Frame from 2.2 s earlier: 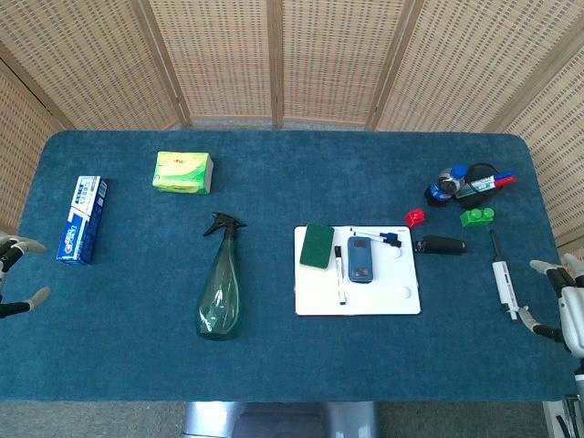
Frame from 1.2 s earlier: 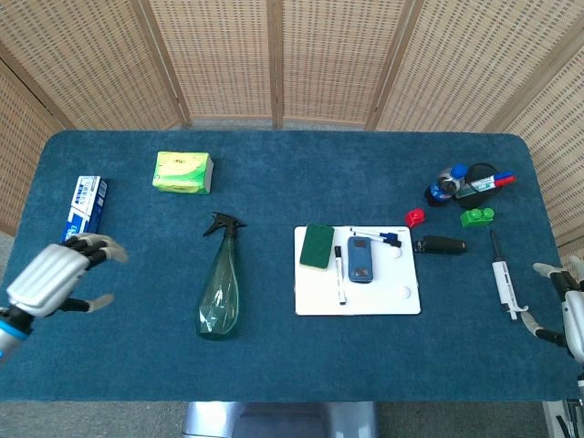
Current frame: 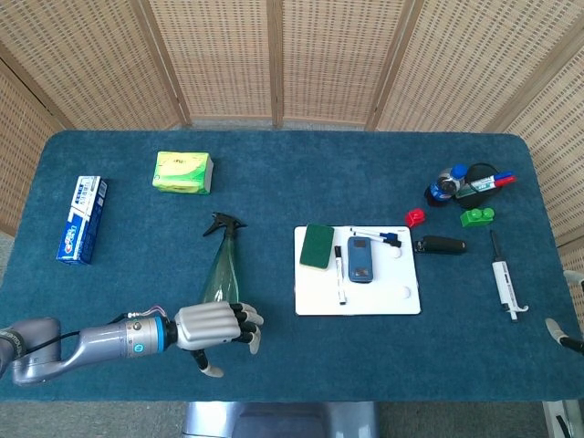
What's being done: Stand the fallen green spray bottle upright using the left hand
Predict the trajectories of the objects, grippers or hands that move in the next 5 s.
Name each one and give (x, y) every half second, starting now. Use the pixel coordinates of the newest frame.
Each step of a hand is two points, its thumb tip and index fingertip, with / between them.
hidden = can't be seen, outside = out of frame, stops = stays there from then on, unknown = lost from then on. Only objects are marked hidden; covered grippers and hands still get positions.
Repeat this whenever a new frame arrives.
green spray bottle: (221, 285) (221, 285) (215, 279) (202, 268) (191, 259) (190, 252) stops
left robot hand: (222, 374)/(254, 352) (217, 382)/(247, 361) (197, 377)/(225, 355) (165, 362)/(190, 337) (143, 340)/(163, 315) (150, 324)/(168, 299) (159, 305)/(176, 278) (163, 270)/(174, 239) (181, 255)/(182, 223) (215, 257)/(207, 229) (202, 264)/(215, 229)
right robot hand: (547, 319)/(564, 273) (547, 319)/(564, 274) (545, 319)/(562, 273) (539, 316)/(554, 270) (535, 315)/(550, 268) (537, 316)/(553, 270) (538, 316)/(554, 270) (538, 316)/(554, 269) (539, 316)/(555, 269) (541, 317)/(558, 270) (542, 316)/(561, 269)

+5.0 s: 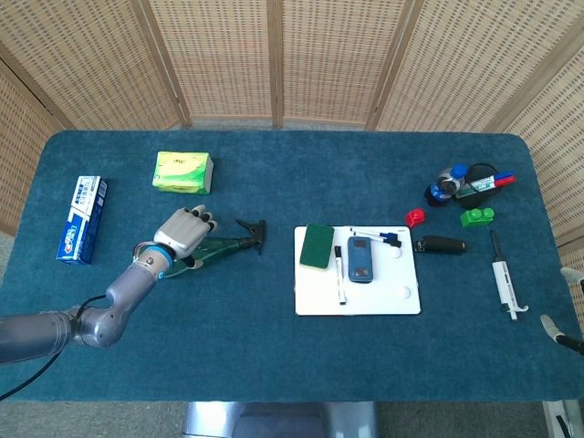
green spray bottle: (192, 252) (192, 252) (192, 252) (190, 249) (191, 242) (191, 230) (189, 221) (189, 232) (197, 249) (204, 258) (204, 266)
left robot hand: (202, 264)/(215, 229) (210, 266)/(222, 230) (224, 266)/(235, 232) (222, 264)/(237, 235) (224, 249)/(233, 221) (221, 229)/(221, 200) (201, 216)/(196, 187) (185, 228)/(182, 199) (194, 250)/(194, 220) (202, 261)/(204, 231) (198, 268)/(204, 237)
right robot hand: (542, 316)/(561, 269) (545, 318)/(564, 271) (552, 320)/(571, 274) (556, 319)/(579, 273) (553, 316)/(577, 270) (544, 313)/(567, 266) (534, 309)/(555, 263) (531, 308)/(552, 261) stops

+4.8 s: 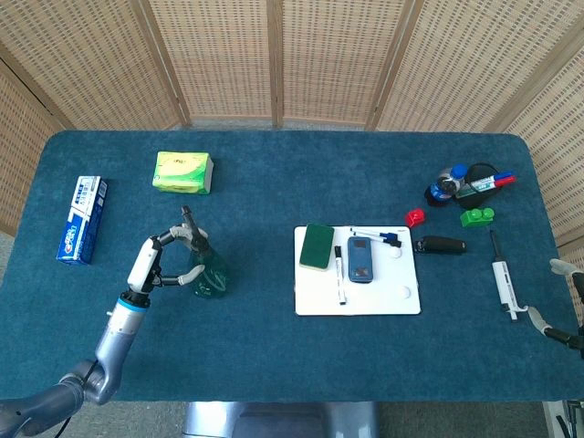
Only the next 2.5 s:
left robot hand: (203, 266)/(206, 235) (191, 271)/(201, 239) (175, 265)/(196, 234) (151, 264)/(181, 230) (94, 267)/(122, 234) (39, 273)/(41, 253)
right robot hand: (529, 308)/(550, 261) (529, 308)/(550, 261) (530, 307)/(551, 260) (527, 305)/(549, 258) (520, 304)/(537, 258) (524, 309)/(538, 264)

